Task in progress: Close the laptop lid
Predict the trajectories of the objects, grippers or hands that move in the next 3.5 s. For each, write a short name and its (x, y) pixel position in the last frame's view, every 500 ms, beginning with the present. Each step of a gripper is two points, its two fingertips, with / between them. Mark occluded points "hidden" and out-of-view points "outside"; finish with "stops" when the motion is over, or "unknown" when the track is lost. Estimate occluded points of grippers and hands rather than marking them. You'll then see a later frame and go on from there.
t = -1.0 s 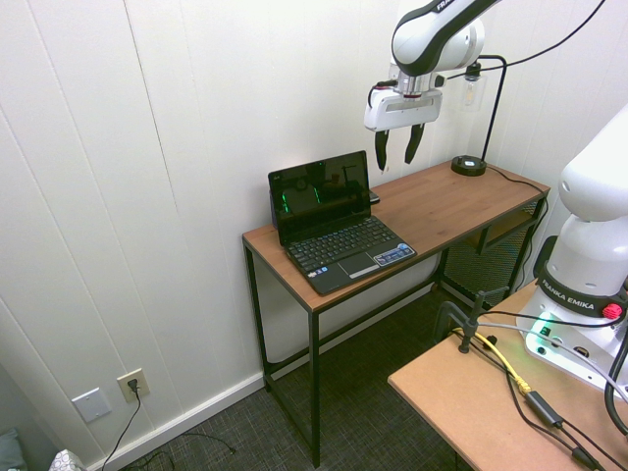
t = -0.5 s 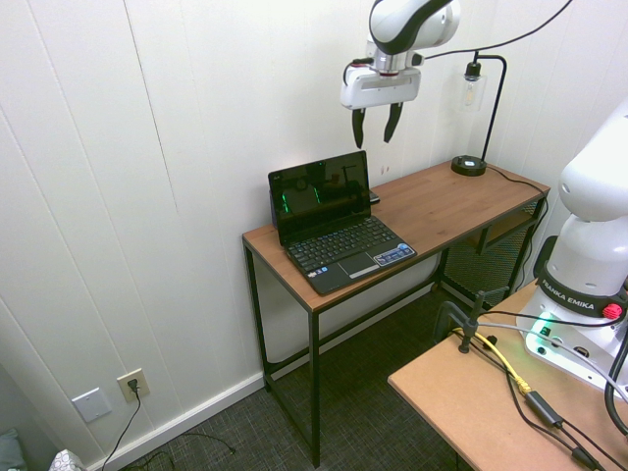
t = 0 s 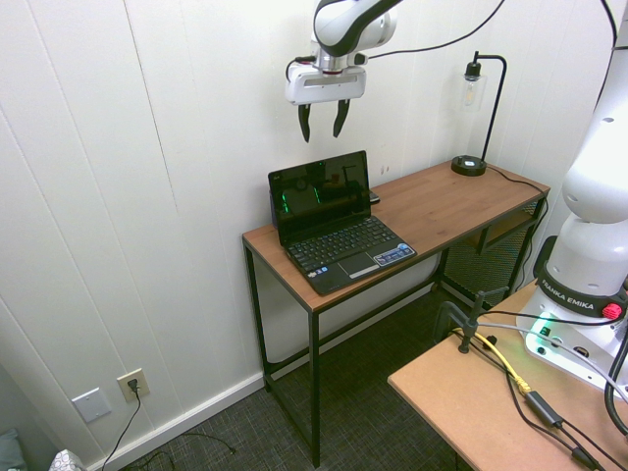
black laptop: (336, 224) (336, 224) (336, 224) (336, 224) (336, 224) (340, 229) (347, 245) (350, 253)
robot gripper: (307, 142)/(336, 137) (291, 162)/(318, 157) (293, 168)/(311, 166) (303, 173)/(311, 172) (315, 177)/(317, 177) (329, 186)/(332, 186) (347, 213)/(350, 213) (361, 241)/(364, 240)

